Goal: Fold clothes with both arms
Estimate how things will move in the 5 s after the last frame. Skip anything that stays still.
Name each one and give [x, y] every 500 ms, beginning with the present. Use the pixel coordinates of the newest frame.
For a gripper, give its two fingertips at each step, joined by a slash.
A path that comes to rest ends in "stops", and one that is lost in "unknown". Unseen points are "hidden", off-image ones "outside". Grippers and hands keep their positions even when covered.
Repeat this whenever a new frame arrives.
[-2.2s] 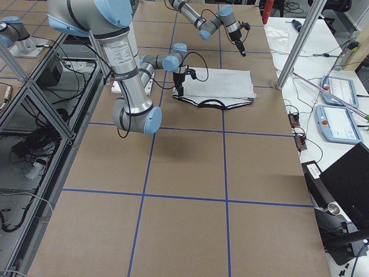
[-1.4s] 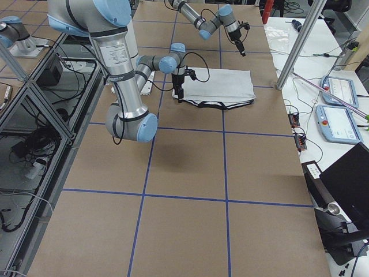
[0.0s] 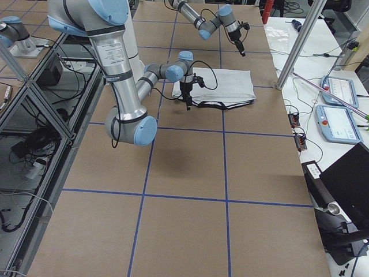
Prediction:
robot's right gripper: [185, 102]/[188, 110] [192, 100]/[197, 107] [206, 92]/[209, 99] [214, 96]/[217, 102] [213, 106]/[217, 113] [201, 92]/[202, 100] [188, 84]/[180, 92] [183, 88]/[174, 95] [182, 90]/[174, 96] [181, 91]/[173, 97] [180, 94]/[175, 98]

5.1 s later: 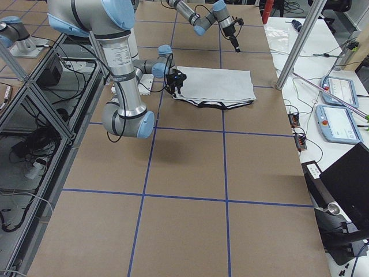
grey shirt with black trim: [214, 87] [214, 87] [213, 88] [213, 88] [212, 88] [212, 88] [212, 88] [212, 88] [207, 88] [202, 87] [201, 86]
robot's left gripper: [238, 51]/[239, 53] [237, 50]/[239, 52] [229, 51]/[231, 52] [197, 62]/[201, 61] [176, 68]/[179, 69] [171, 70]/[174, 72] [172, 70]/[175, 72] [173, 71]/[174, 71] [173, 65]/[173, 65] [168, 62]/[168, 62] [166, 54]/[166, 54]
robot's right gripper: [180, 94]/[175, 97] [178, 95]/[178, 95] [178, 92]/[177, 93] [176, 92]/[175, 92] [175, 92]/[174, 92] [175, 92]/[174, 92] [175, 92]/[174, 92] [175, 92]/[174, 92] [174, 90]/[173, 90] [165, 83]/[165, 84] [164, 83]/[163, 83]

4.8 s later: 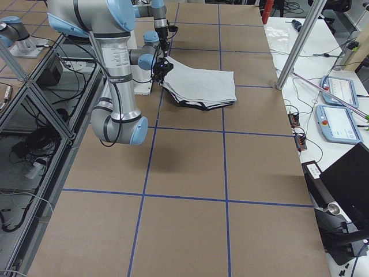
grey shirt with black trim: [199, 86] [204, 87] [208, 87] [212, 88] [214, 87] [215, 87] stops
robot's left gripper: [166, 58]/[167, 58] [169, 51]/[169, 51] [191, 54]/[191, 54] [211, 55]/[211, 55] [220, 59]/[220, 59] [228, 61]/[228, 62] [241, 54]/[243, 56] [244, 39]/[244, 42] [243, 17]/[241, 19] outside/[237, 0] outside
robot's right gripper: [163, 83]/[163, 83] [170, 81]/[169, 81] [191, 80]/[190, 81] [209, 84]/[209, 84] [221, 87]/[221, 88] [229, 92]/[227, 94] [249, 100]/[243, 109] [258, 120]/[257, 132] [258, 142]/[260, 158] [247, 153]/[251, 170] [239, 156]/[242, 174]

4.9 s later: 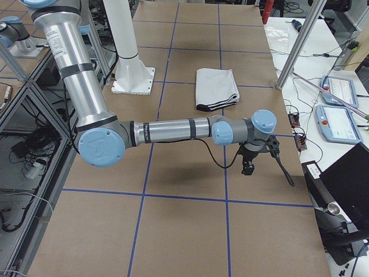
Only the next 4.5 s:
robot's left gripper: outside outside/[228, 1] outside/[228, 0] outside outside/[220, 0] stops
robot's right gripper: [240, 155]/[243, 173] [235, 157]/[238, 175] [228, 156]/[231, 174] [220, 153]/[223, 171] [221, 151]/[225, 169] [221, 150]/[225, 168] [220, 157]/[223, 175] stops

